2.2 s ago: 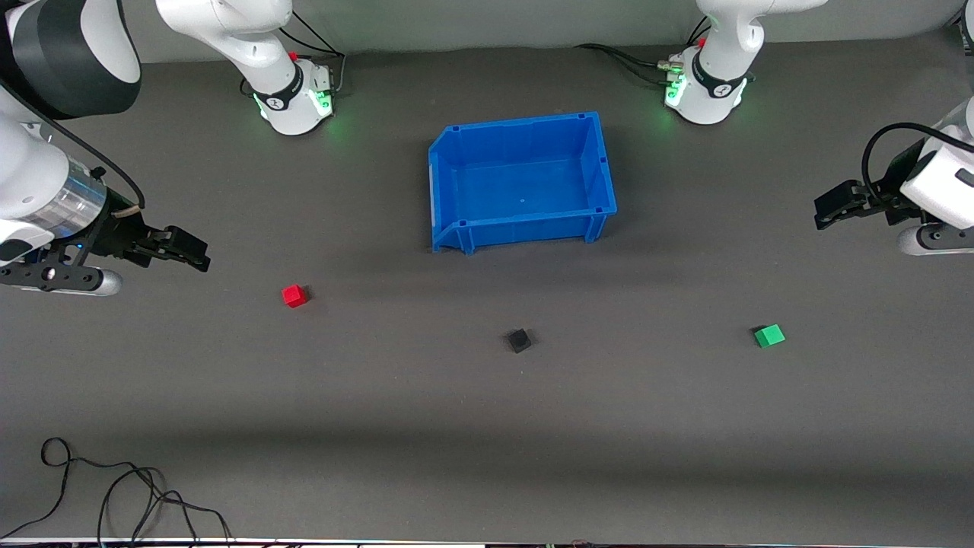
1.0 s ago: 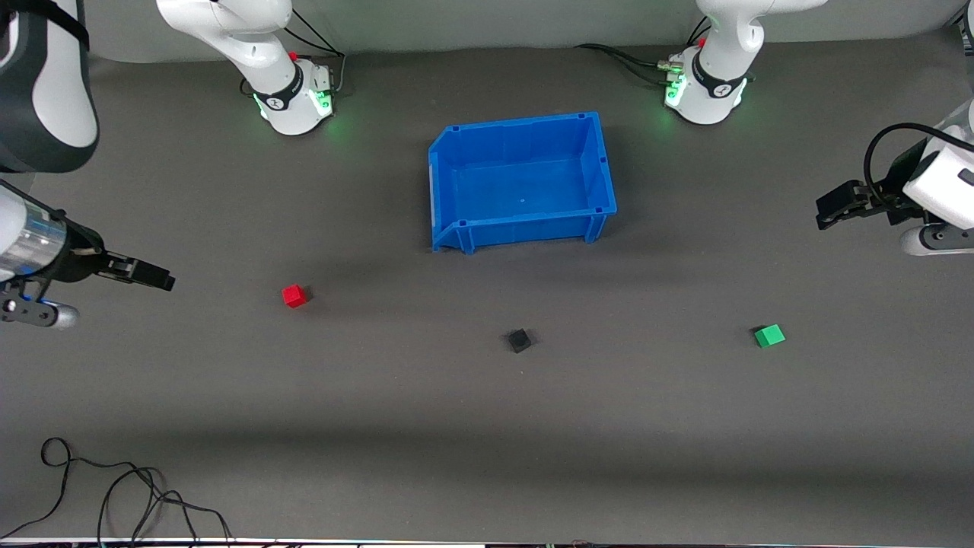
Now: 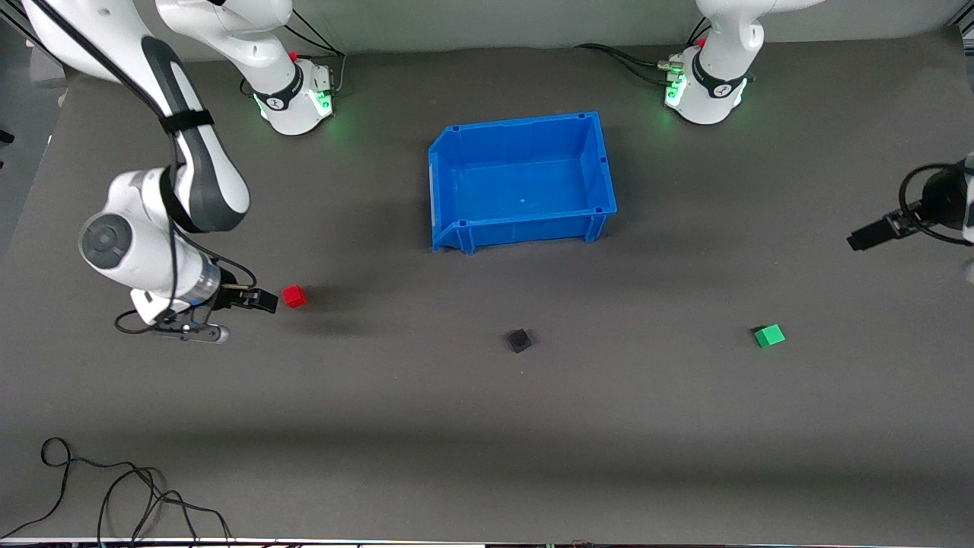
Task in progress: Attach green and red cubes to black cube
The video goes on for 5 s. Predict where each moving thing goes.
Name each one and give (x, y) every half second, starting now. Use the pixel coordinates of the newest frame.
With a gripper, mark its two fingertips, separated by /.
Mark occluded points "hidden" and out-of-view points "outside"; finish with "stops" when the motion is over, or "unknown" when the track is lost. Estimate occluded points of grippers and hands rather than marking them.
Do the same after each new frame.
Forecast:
red cube: (294, 295) (294, 295) (294, 295) (294, 295) (294, 295) (296, 295) (302, 302) (326, 323) (377, 340) (428, 356) (461, 358)
green cube: (770, 335) (770, 335) (770, 335) (770, 335) (770, 335) (770, 335) (768, 334) (748, 330) (694, 325) (639, 320) (602, 323)
robot's left gripper: (855, 245)/(910, 221) (843, 285)/(871, 240) (849, 342)/(841, 291) (842, 343)/(820, 299) (802, 339)/(781, 300) (785, 345)/(768, 307) (782, 347)/(767, 313) (772, 340)/(765, 325) (721, 344)/(716, 329) (651, 332)/(647, 317) (600, 331)/(596, 316)
robot's right gripper: (233, 304)/(273, 309) (264, 305)/(304, 301) (274, 302)/(306, 294) (270, 308)/(302, 301) (278, 305)/(306, 300) (287, 305)/(302, 303) (297, 309)/(311, 313) (326, 322)/(335, 334) (370, 345)/(376, 362) (439, 348)/(443, 365) (470, 359)/(473, 376)

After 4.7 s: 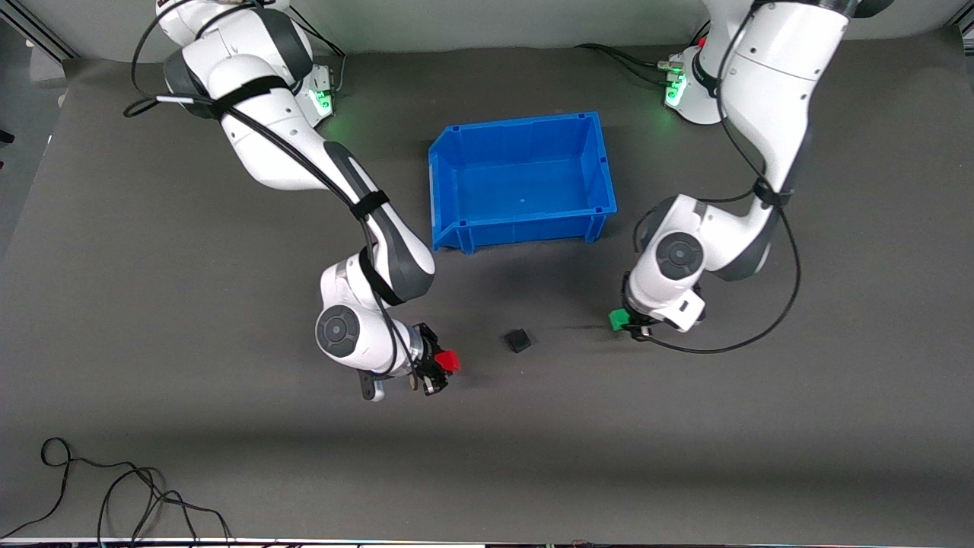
red cube: (446, 362) (470, 355) (493, 348) (504, 347) (504, 348) (506, 350) stops
green cube: (619, 318) (592, 325) (566, 332) (549, 332) (543, 337) (542, 340) stops
robot's left gripper: (629, 327)/(625, 312) (593, 340)/(589, 324) (572, 343)/(568, 327) (561, 340)/(557, 325) (553, 344)/(549, 329) (552, 351)/(549, 336) (552, 359)/(547, 337) (570, 380)/(564, 340) (665, 394)/(664, 344) (798, 323)/(817, 271) (895, 258)/(933, 214)
robot's right gripper: (445, 356)/(449, 373) (482, 354)/(485, 371) (498, 341)/(502, 357) (499, 344)/(503, 359) (500, 345)/(504, 361) (502, 347)/(505, 363) (499, 343)/(506, 375) (474, 359)/(483, 401) (392, 343)/(417, 382) (313, 318)/(347, 352) (230, 298)/(275, 320)

